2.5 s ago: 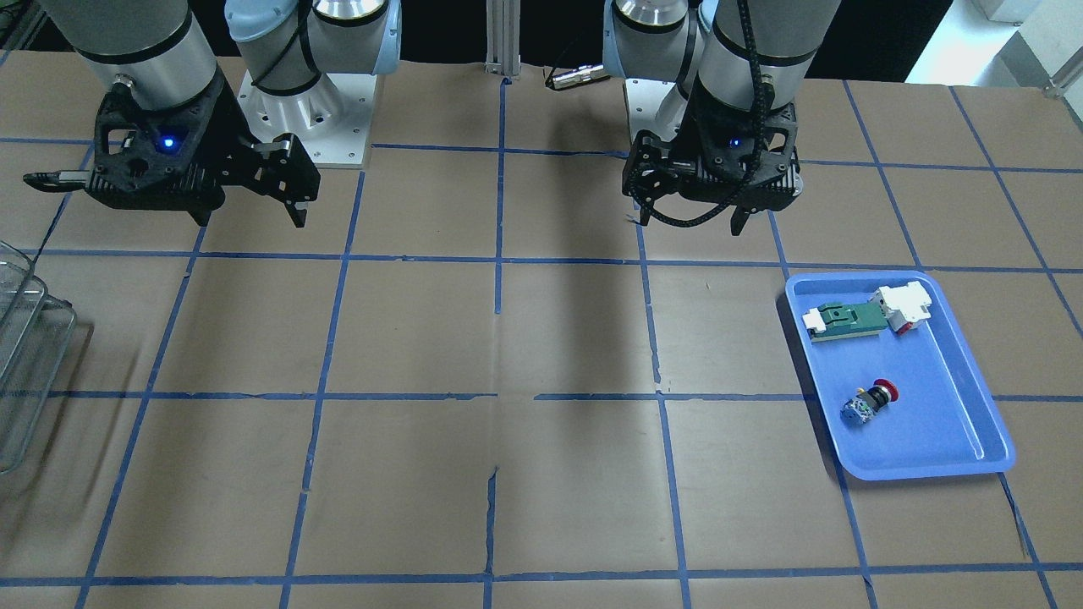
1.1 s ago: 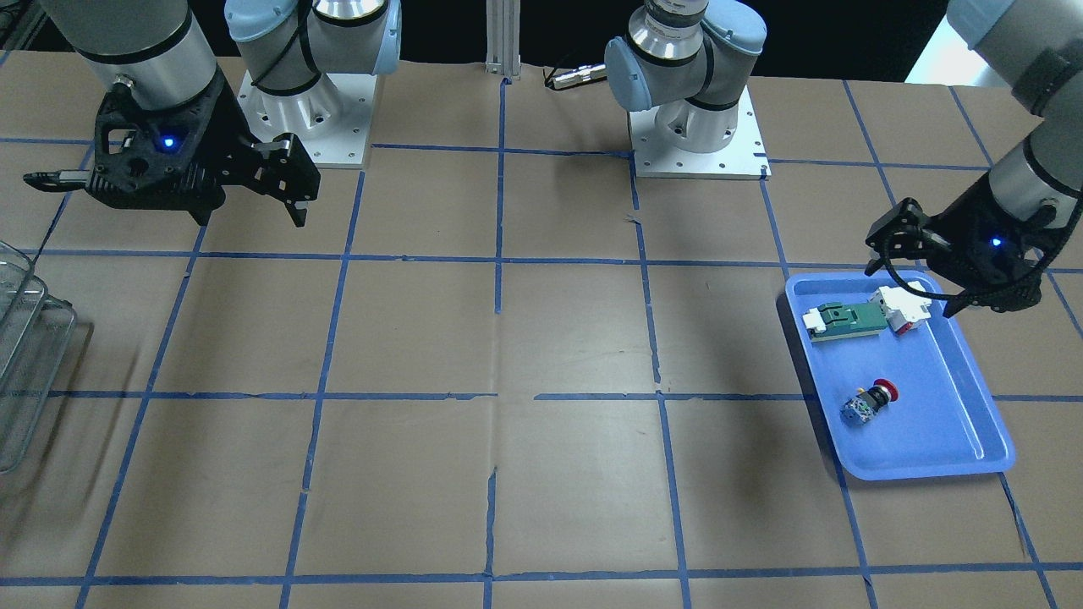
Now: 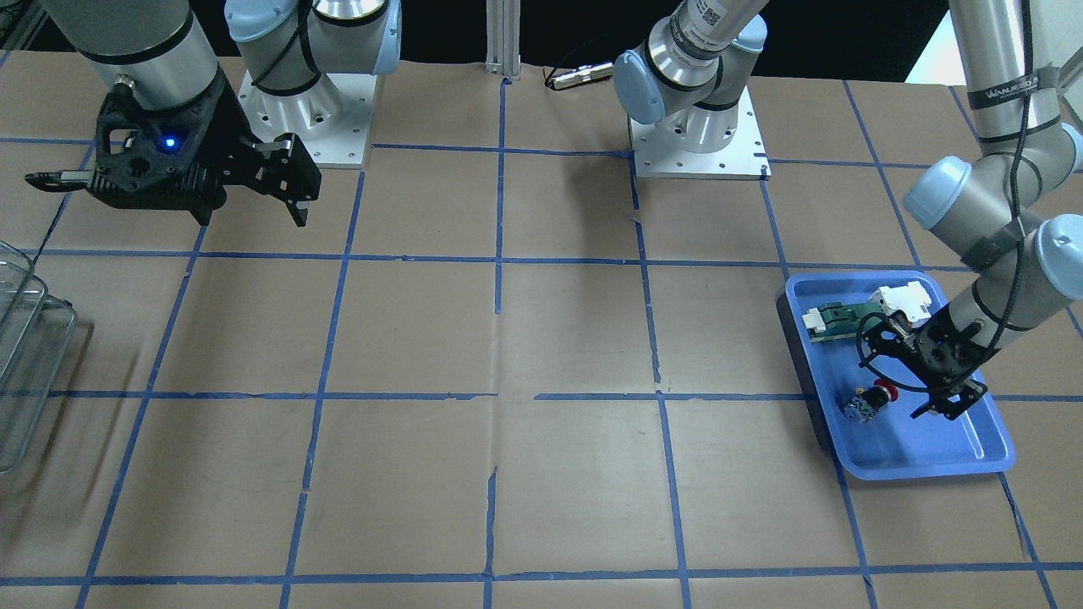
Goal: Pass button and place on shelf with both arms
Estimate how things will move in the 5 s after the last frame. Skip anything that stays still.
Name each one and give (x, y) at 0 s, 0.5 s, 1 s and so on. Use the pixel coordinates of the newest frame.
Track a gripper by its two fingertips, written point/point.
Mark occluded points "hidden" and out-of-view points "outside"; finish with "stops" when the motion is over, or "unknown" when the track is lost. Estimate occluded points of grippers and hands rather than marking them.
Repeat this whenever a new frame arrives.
red-capped push button: (871, 401) (874, 403) (876, 405) (878, 408) (834, 393) (745, 374) (588, 333) (475, 260) (414, 218) (386, 194) (362, 171)
robot's left gripper: (911, 412)/(864, 366) (909, 429)/(862, 384) (895, 429)/(860, 395) (884, 415)/(868, 399) (873, 405)/(857, 386) (757, 396)/(746, 372) (588, 357)/(583, 330) (467, 282)/(469, 255) (401, 236)/(407, 210) (383, 222)/(389, 196) (368, 202)/(375, 176)
robot's right gripper: (299, 221)/(211, 218) (300, 221)/(212, 219) (301, 223)/(214, 221) (301, 218)/(213, 217) (293, 216)/(205, 214) (295, 198)/(211, 210) (309, 175)/(228, 221) (317, 173)/(258, 248) (296, 171)/(256, 250) (306, 130)/(278, 204) (348, 114)/(327, 183)

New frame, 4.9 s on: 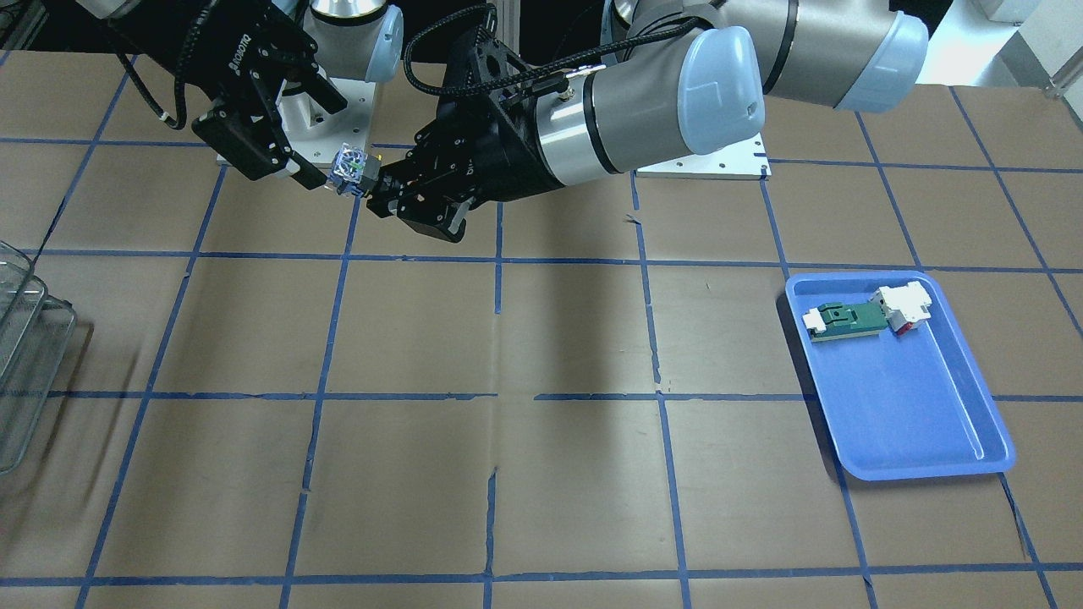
red-capped push button: (362, 174) (358, 155) (354, 136) (357, 125) (358, 122) (344, 144) hidden hidden hidden hidden hidden
robot's left gripper: (370, 205)/(377, 179) (359, 185)/(367, 159) (359, 163)/(367, 138) (361, 156)/(369, 131) (362, 165)/(382, 99) (428, 186)/(431, 109) (575, 217)/(539, 145) (717, 238)/(654, 181) (783, 225)/(702, 199) (787, 215)/(703, 207) (756, 213)/(671, 209)
robot's right gripper: (343, 114)/(322, 183) (356, 119)/(334, 187) (358, 120)/(334, 184) (355, 115)/(341, 148) (358, 110)/(347, 137) (315, 140)/(301, 168) (90, 265)/(63, 295) outside outside outside outside

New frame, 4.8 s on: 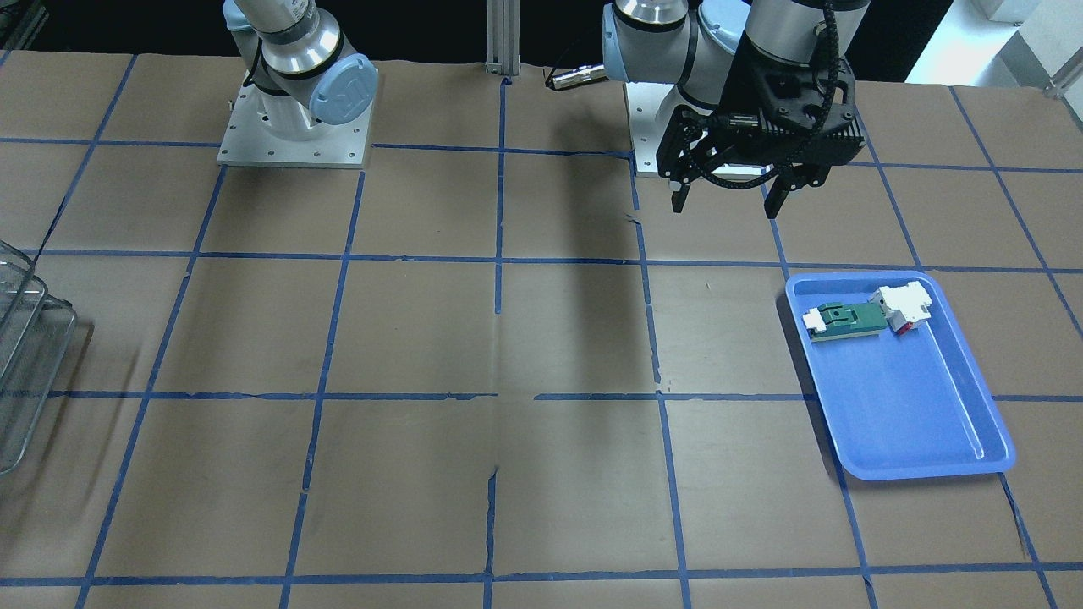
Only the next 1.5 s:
robot's right gripper: outside outside (158, 255)/(63, 296) (303, 240)/(211, 251)

